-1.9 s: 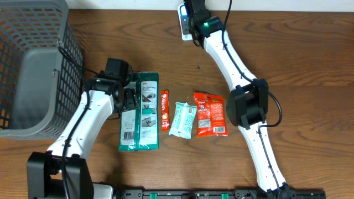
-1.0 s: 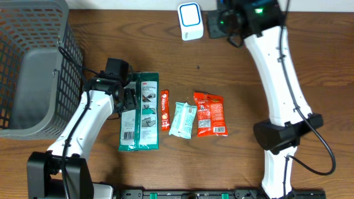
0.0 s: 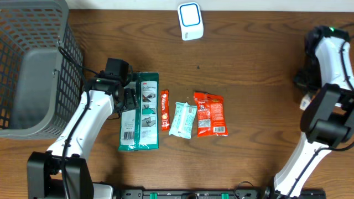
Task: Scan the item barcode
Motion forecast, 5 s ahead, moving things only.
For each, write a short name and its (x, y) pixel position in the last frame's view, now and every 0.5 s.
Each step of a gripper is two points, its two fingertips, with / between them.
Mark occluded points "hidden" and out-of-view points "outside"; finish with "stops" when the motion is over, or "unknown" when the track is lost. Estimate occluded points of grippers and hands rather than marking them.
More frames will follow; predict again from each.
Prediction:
small orange and white pack: (311, 100) hidden hidden hidden (321, 121) stops
red snack bag: (211, 114) (211, 114) (211, 114) (211, 114) (211, 114) (211, 114) (211, 114) (212, 116) (220, 123) (226, 129) (226, 129)
robot's right gripper: (307, 97)/(308, 98) (307, 113)/(325, 120) (292, 100)/(317, 112) (251, 84)/(267, 94) (210, 96)/(228, 97) (208, 96)/(231, 95) (199, 102)/(208, 101) (192, 103)/(193, 103) (229, 110)/(231, 110) (227, 106)/(229, 106) (201, 136)/(204, 135)

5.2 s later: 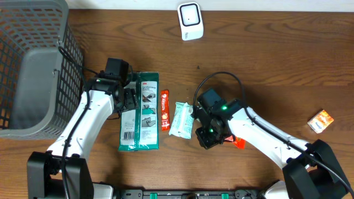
red snack bag: (226, 129) (226, 127) (226, 123) (229, 123) (231, 123) (231, 123) (231, 123) (231, 123) (231, 121) (231, 117) (231, 112)
robot's right gripper: (201, 144)/(203, 143) (208, 144)/(211, 142) (206, 128)/(212, 125) (203, 126)/(214, 122) (220, 122)/(242, 119) (224, 128)/(246, 126) (221, 126)/(241, 123) (223, 125)/(239, 124) (225, 126)/(238, 125) (229, 125)/(230, 125) (232, 114)/(233, 114)

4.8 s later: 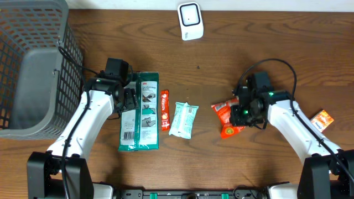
red snack bag: (232, 116) (233, 102) (244, 67) (233, 30) (203, 9) (197, 9) (196, 11) (202, 8) (218, 25) (244, 59) (286, 70)
robot's right gripper: (232, 120)/(233, 120) (232, 116)/(232, 116) (250, 68)/(251, 68) (243, 34)/(244, 33) (204, 3)/(204, 3) (200, 14)/(200, 14) (199, 14)/(199, 14) (199, 9)/(199, 8) (212, 29)/(212, 28) (244, 60)/(244, 60) (286, 69)/(287, 68)

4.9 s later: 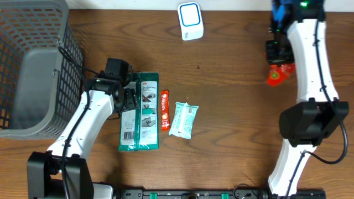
red snack bag: (282, 65) (303, 91) (306, 113) stops
robot's right gripper: (280, 65)/(281, 65) (300, 92)/(301, 92) (295, 97)/(323, 105) (272, 85)/(294, 98) (227, 89)/(247, 96) (198, 103)/(213, 106) (211, 108)/(211, 108) (202, 107)/(202, 107) (176, 101)/(176, 101) (169, 107)/(169, 107) (173, 115)/(173, 115)

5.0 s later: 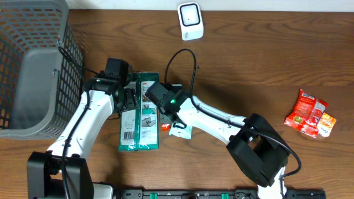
mint green wipes packet: (183, 120) (188, 122) (191, 123) (191, 123) (191, 123) (191, 123) (201, 118) (211, 111) (213, 108) (212, 105) (211, 104)
robot's right gripper: (173, 115)/(173, 115) (179, 115)/(179, 115) (183, 114)/(184, 114) (188, 108)/(188, 108) (174, 122)/(174, 122) (173, 133)/(173, 133) (193, 129)/(193, 129) (213, 128)/(213, 128) (216, 126)/(217, 126) (216, 120)/(225, 119) (210, 110)/(224, 108)

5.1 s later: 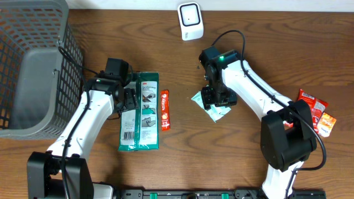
robot's right gripper: (208, 109)/(224, 106) (203, 108)/(213, 104) (204, 108)/(212, 105) (206, 110)/(215, 105) (206, 110)/(215, 106) (210, 108)/(212, 107) (206, 107)/(206, 107) (200, 108)/(208, 106) (195, 115)/(208, 109) (201, 116)/(209, 111) (205, 114)/(207, 113)

